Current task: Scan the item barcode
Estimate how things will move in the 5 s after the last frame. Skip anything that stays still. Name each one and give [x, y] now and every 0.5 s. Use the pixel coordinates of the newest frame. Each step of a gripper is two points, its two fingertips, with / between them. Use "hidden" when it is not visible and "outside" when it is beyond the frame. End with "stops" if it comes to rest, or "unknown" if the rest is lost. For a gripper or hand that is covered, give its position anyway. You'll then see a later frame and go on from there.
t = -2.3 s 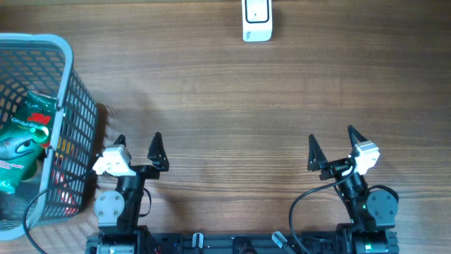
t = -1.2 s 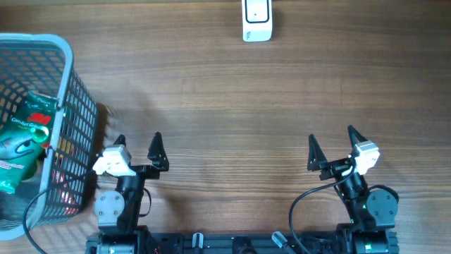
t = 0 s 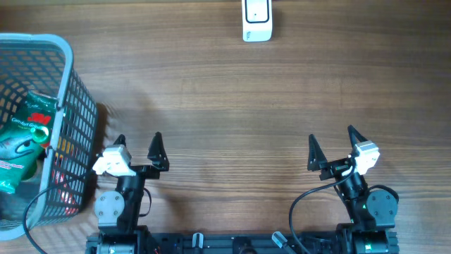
red sauce bottle with yellow label and green cap: [56, 143] [56, 143] [56, 143] [56, 143] [56, 143] [56, 143] [56, 143] [56, 144] [56, 146] [42, 136] [20, 97]
robot's left gripper: [124, 136]/[158, 134] [131, 123]/[169, 142] [75, 87]/[127, 98] [35, 66]/[88, 47] outside/[14, 69] [6, 163]/[0, 119] [36, 157]/[34, 119] [53, 154]/[56, 125] [52, 158]/[56, 132] [51, 151]/[52, 138] outside

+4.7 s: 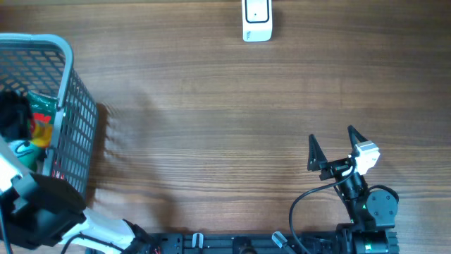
red sauce bottle with yellow label and green cap: [35, 131] [10, 73] [125, 54] [225, 86] [249, 100] [253, 111] [252, 114] stops
robot's left gripper: [30, 136]/[31, 122] [3, 96]/outside [111, 73]/[118, 57] [212, 85]/[226, 78] [246, 100]/[260, 104] [248, 103]/[260, 109] [237, 105]/[266, 119] [233, 76]/[270, 92] [141, 54]/[192, 64] outside/[25, 64] [5, 180]/outside

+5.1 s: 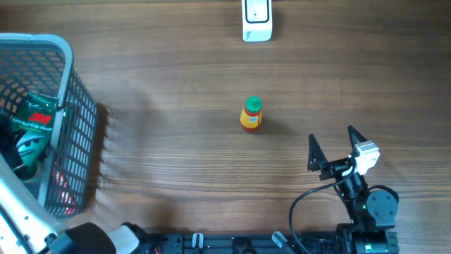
green 3M gloves packet: [23, 142] [23, 142] [23, 142] [23, 142] [23, 142] [23, 142] [17, 129] [13, 87] [43, 42] [115, 63] [172, 104]
robot's left gripper: [16, 176]/[2, 135] [31, 164]/[17, 128] [51, 161]/[41, 129] [48, 158]/[42, 126] [50, 163]/[44, 131] [41, 157]/[34, 127] [21, 139]/[20, 138] outside [33, 68]/[33, 68] [148, 71]/[148, 70] [172, 104]/[172, 104]

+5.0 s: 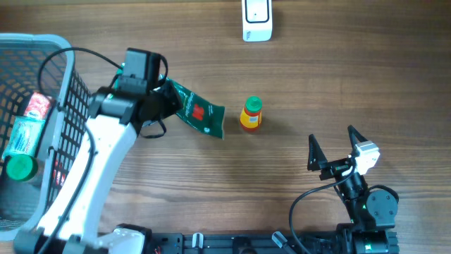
green 3M gloves packet: [171, 102] [180, 120] [181, 124] [182, 129] stops
robot's left gripper: [171, 103]/[171, 103] [186, 120]/[194, 117] [157, 101]/[192, 85] [24, 97]/[54, 53] outside [15, 187]/[9, 149] [24, 182]/[23, 146] [24, 178]/[24, 159] [27, 187]/[26, 151] [27, 186]/[27, 151] [33, 182]/[33, 162]

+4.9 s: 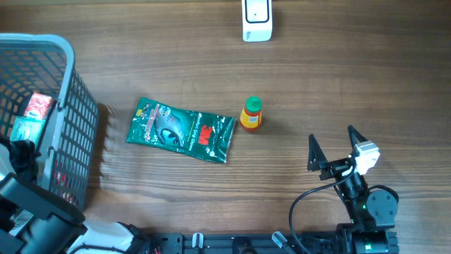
small jar with green lid: [27, 169] [8, 141] [94, 102] [180, 64] [219, 68] [226, 102] stops
robot's left gripper: [32, 182]/[32, 162] [7, 156]/[4, 132] [27, 69]/[25, 42] [171, 50]/[189, 33] [210, 73]/[232, 71] [216, 93]/[235, 99] [214, 93]/[243, 105] [148, 23]/[197, 28] [3, 145]/[1, 92] [25, 189]/outside [65, 182]/[30, 165]

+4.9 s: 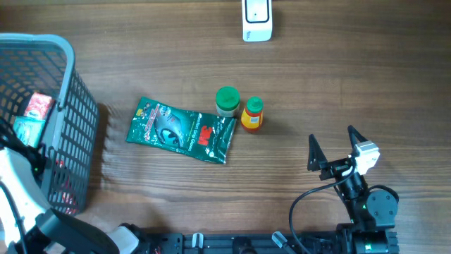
red stick sachet: [63, 187] [63, 187] [63, 187] [56, 180] [0, 99] [151, 25] [195, 112] [231, 142] [235, 151] stops
robot's left gripper: [61, 182]/[27, 164] [69, 180]/[36, 165] [73, 184]/[56, 175] [51, 170]/[51, 169] outside [152, 30]/[153, 30] [203, 125]/[203, 125] [238, 148]/[238, 148] [230, 165]/[244, 135] [215, 145]/[233, 112] [18, 106]/[4, 61]

